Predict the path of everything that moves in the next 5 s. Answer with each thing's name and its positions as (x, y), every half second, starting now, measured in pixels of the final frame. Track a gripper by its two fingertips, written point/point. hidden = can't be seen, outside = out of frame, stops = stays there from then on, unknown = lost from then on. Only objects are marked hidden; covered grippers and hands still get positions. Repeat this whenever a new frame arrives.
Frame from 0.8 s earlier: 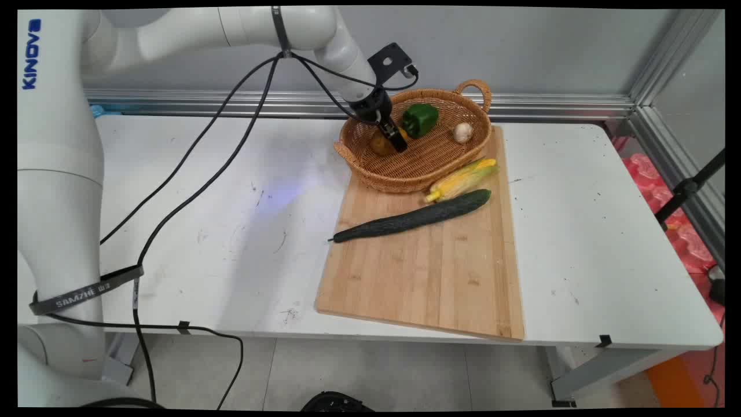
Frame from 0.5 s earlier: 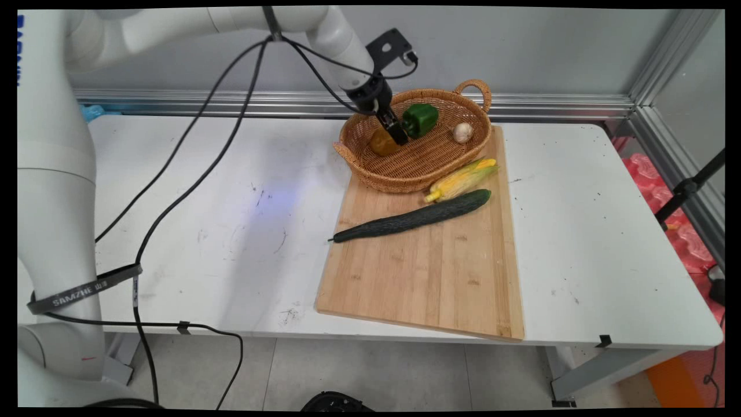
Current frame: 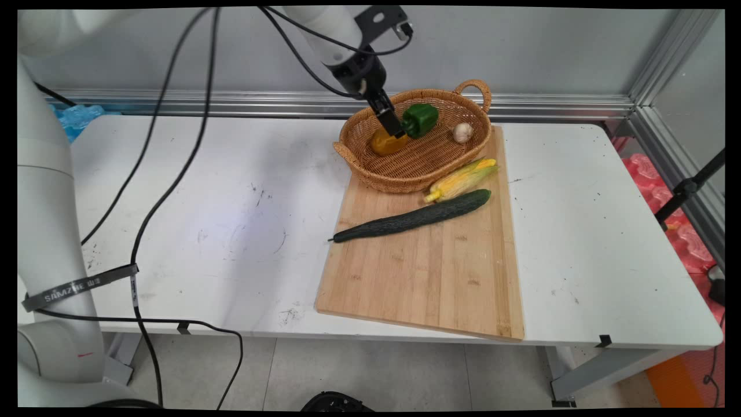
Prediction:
long dark green cucumber: (416, 218) (416, 218) (416, 218) (416, 218) (416, 218) (416, 218) (416, 218) (415, 213) (415, 207) (421, 191) (440, 157)
black two-finger gripper: (399, 136)/(386, 117) (376, 152)/(366, 129) (376, 182)/(367, 153) (397, 207)/(387, 177) (418, 227)/(407, 197) (424, 238)/(414, 208) (422, 241)/(413, 211) (419, 234)/(411, 208) (416, 224)/(409, 204) (419, 206)/(413, 189) (436, 171)/(430, 156)

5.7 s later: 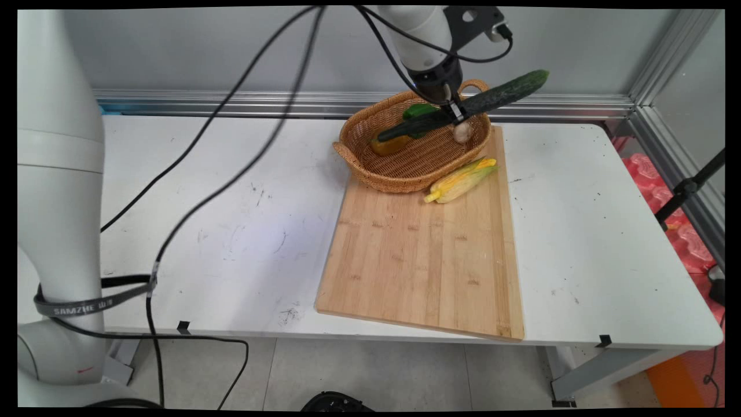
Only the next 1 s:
long dark green cucumber: (468, 108) (461, 127) (455, 136)
black two-finger gripper: (461, 120)/(455, 108) (453, 138)/(447, 125) (446, 148)/(440, 135)

